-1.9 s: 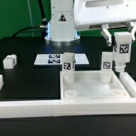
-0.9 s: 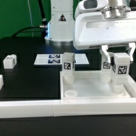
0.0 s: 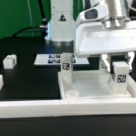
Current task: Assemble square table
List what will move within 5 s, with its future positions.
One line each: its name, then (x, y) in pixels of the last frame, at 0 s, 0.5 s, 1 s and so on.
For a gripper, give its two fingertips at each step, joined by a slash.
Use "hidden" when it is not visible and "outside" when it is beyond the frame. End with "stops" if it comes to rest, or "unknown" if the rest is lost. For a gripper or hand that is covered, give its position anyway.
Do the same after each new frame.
white table leg: (120, 78) (123, 79) (123, 79) (123, 79) (123, 79) (123, 79) (123, 78) (123, 79) (124, 79) (127, 79) (128, 79)
white square tabletop: (91, 86) (94, 86) (94, 86) (94, 86) (94, 86) (95, 86) (95, 86) (96, 86) (98, 86) stops
white table leg: (67, 67) (70, 67) (70, 67) (70, 67) (70, 67) (70, 67) (71, 67) (71, 67) (74, 67) stops
white table leg: (105, 65) (108, 65) (108, 65) (108, 65) (108, 65) (108, 65) (109, 65) (109, 65) (112, 66) stops
gripper: (113, 72)/(124, 71) (116, 73)/(127, 72) (109, 74)/(134, 72) (108, 74)/(134, 72) (110, 72)/outside (108, 75)/(135, 70) (113, 73)/(133, 70) (117, 72)/(130, 71) (119, 71)/(129, 73) (124, 69)/(133, 74) (119, 72)/outside

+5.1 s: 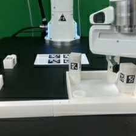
gripper: (118, 72)/outside (114, 74)/outside (120, 74)/(135, 74) (121, 73)/(133, 74) (120, 72)/(127, 76) (120, 71)/(132, 78) (115, 74)/outside (119, 74)/outside (123, 74)/(135, 76) (126, 74)/(135, 78) (130, 75)/(135, 79)

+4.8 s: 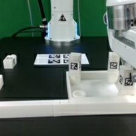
gripper: (129, 75)/(134, 79) (128, 74)/outside (120, 75)/outside (114, 76)/outside (118, 77)/outside (120, 76)/(132, 78) (121, 75)/(128, 79) (124, 74)/(126, 79) (115, 75)/(133, 83) (114, 75)/outside (121, 75)/outside

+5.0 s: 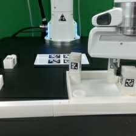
white table leg: (128, 81) (125, 81) (122, 81) (124, 81) stops
white square tabletop: (99, 86) (97, 86) (95, 86) (98, 85) stops
white table leg: (75, 66) (73, 66) (72, 67) (74, 66) stops
white table leg: (113, 66) (112, 66) (110, 66) (112, 65) stops
gripper: (121, 75)/outside (123, 75)/(135, 78) (123, 75)/(131, 79) (131, 76)/(134, 80) (130, 76)/(130, 81) (130, 71)/(131, 80) (124, 57)/(128, 64) (122, 57)/(127, 64) (97, 48)/(107, 51) (92, 49)/(111, 50) (65, 48)/(87, 47)

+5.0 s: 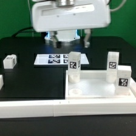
white table leg: (10, 61) (10, 61) (10, 61) (10, 61) (10, 61) (10, 61) (10, 61) (10, 61) (10, 61) (11, 60) (11, 59)
gripper: (65, 48)/(87, 47) (50, 48)/(73, 46) (35, 51)/(57, 49) (1, 51)/(23, 50) (4, 56)/(25, 52) (2, 58)/(21, 54) outside/(15, 57) outside/(14, 59) (0, 63)/(18, 59) (5, 62)/(13, 60) (5, 62)/(13, 60)

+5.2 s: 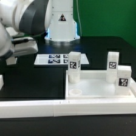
white table leg: (12, 58) (12, 44) (14, 46) (24, 46) (48, 48) (52, 45) (60, 51) (64, 57) (68, 64) (71, 70) (75, 74)
gripper: (6, 61)/(14, 59) (8, 44)/(17, 42) (8, 45)/(18, 43) (12, 42)/(23, 41) (31, 43)/(43, 43) (44, 36)/(57, 36) (51, 42)/(64, 42) (62, 46)/(76, 46) (51, 48)/(64, 48) (63, 62)/(76, 62) (68, 67)/(80, 66)

